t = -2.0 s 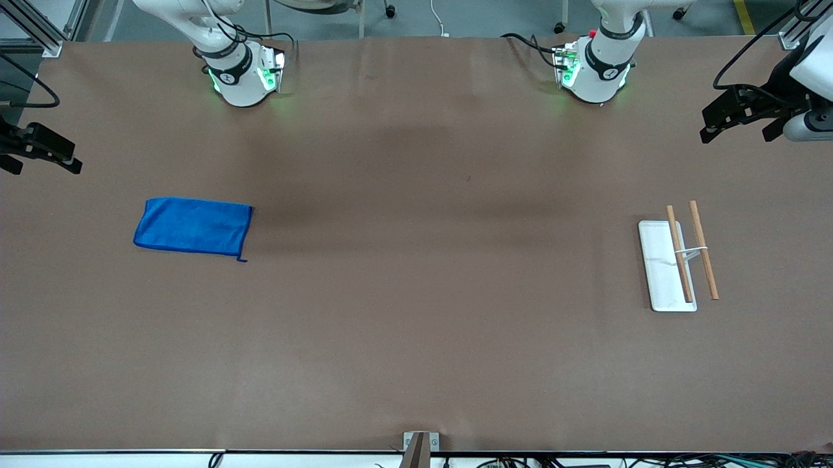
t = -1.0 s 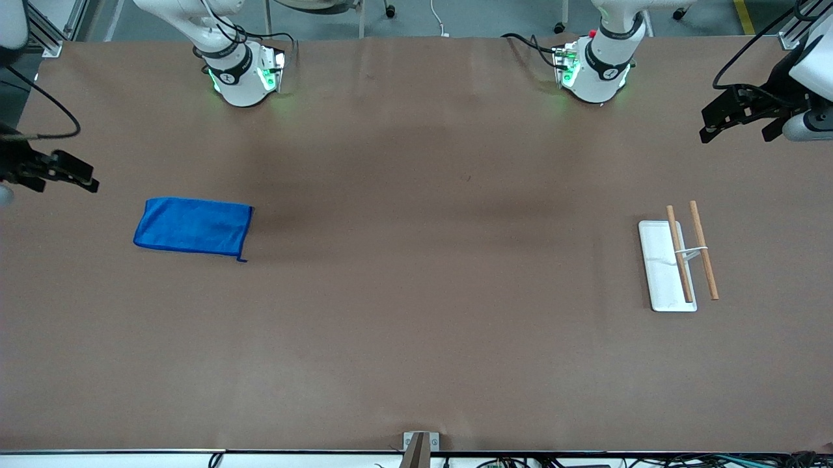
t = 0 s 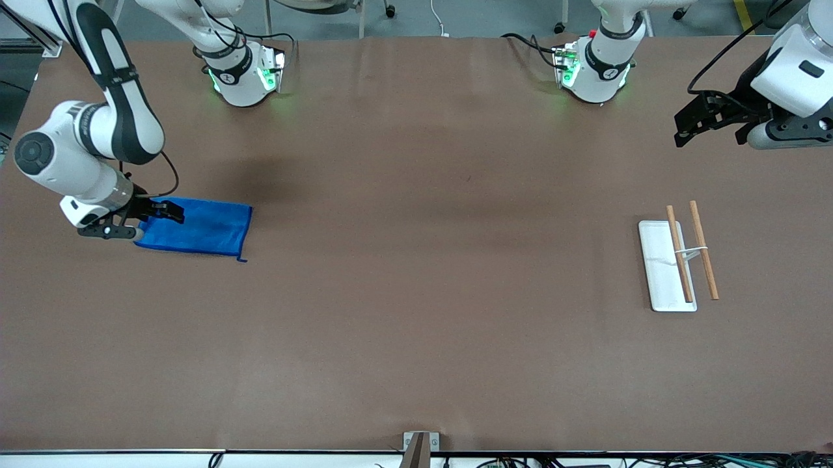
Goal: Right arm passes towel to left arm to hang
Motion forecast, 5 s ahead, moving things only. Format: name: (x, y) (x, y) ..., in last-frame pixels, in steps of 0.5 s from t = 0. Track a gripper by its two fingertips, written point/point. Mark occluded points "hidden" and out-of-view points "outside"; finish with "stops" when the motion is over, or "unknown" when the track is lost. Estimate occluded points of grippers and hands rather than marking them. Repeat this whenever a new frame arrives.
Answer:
blue towel: (194, 226) (194, 226) (196, 227) (197, 227) (204, 226) (201, 220) (246, 230) (297, 216) (347, 191) (380, 177) (407, 170)
robot's left gripper: (679, 143)/(734, 140) (678, 147)/(733, 144) (680, 148)/(735, 145) (680, 147)/(735, 145) (679, 147)/(734, 145) (675, 148)/(730, 146) (661, 148)/(715, 148) (629, 153)/(676, 160) (575, 136)/(602, 156) (553, 149)/(547, 173) (522, 143)/(506, 166)
robot's right gripper: (147, 217)/(180, 219) (169, 224)/(199, 226) (180, 226)/(195, 226) (186, 226)/(191, 226) (189, 222)/(194, 222) (189, 216)/(194, 216) (230, 221)/(234, 221) (284, 209)/(286, 208) (337, 184)/(337, 182) (388, 162)/(387, 160) (422, 161)/(420, 159)

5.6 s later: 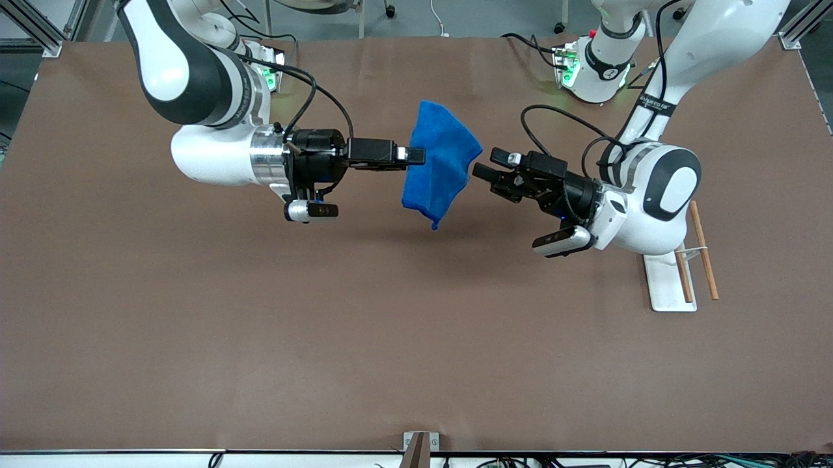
blue towel: (440, 161) (446, 160) (452, 159) (456, 159) (459, 177) (477, 209) (523, 219) (567, 243) (611, 255) (662, 249) (689, 244)
robot's left gripper: (492, 153)/(475, 166) (482, 163)/(467, 174) (479, 161)/(467, 170) (476, 166)/(475, 167) (484, 165)/(483, 165) (489, 177)/(488, 177) (510, 208)/(510, 208) (563, 236)/(564, 235) (632, 242)/(633, 242) (696, 236)/(697, 235) (730, 231)/(732, 231)
robot's right gripper: (431, 155)/(429, 154) (438, 153)/(436, 151) (443, 151)/(441, 150) (443, 153)/(442, 152) (432, 169)/(428, 160) (359, 216)/(374, 210) (242, 251)/(268, 251) (134, 250)/(174, 253) (79, 206)/(126, 209) (48, 169)/(98, 172) (22, 161)/(76, 163)

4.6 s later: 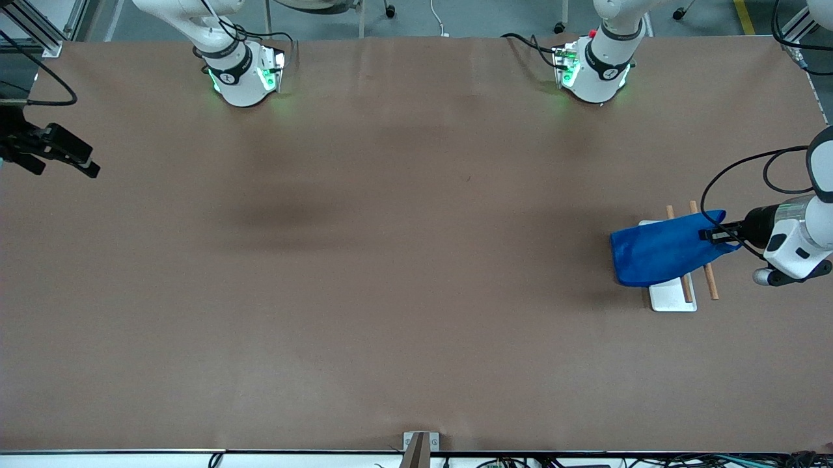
blue towel: (669, 248) (692, 243) (705, 243) (699, 245) (687, 248) (678, 250) stops
robot's left gripper: (701, 235)/(702, 235) (735, 231)/(737, 230) (753, 233)/(754, 233) (764, 237)/(766, 237) (759, 237)/(773, 235) (761, 243)/(800, 237) (800, 255)/outside (760, 235)/(815, 231) (740, 183)/(799, 180) (708, 145)/(764, 144) (697, 135)/(754, 135)
robot's right gripper: (42, 169)/(93, 172) (26, 161)/(80, 163) (44, 167)/(96, 168) (47, 180)/(98, 180) stops

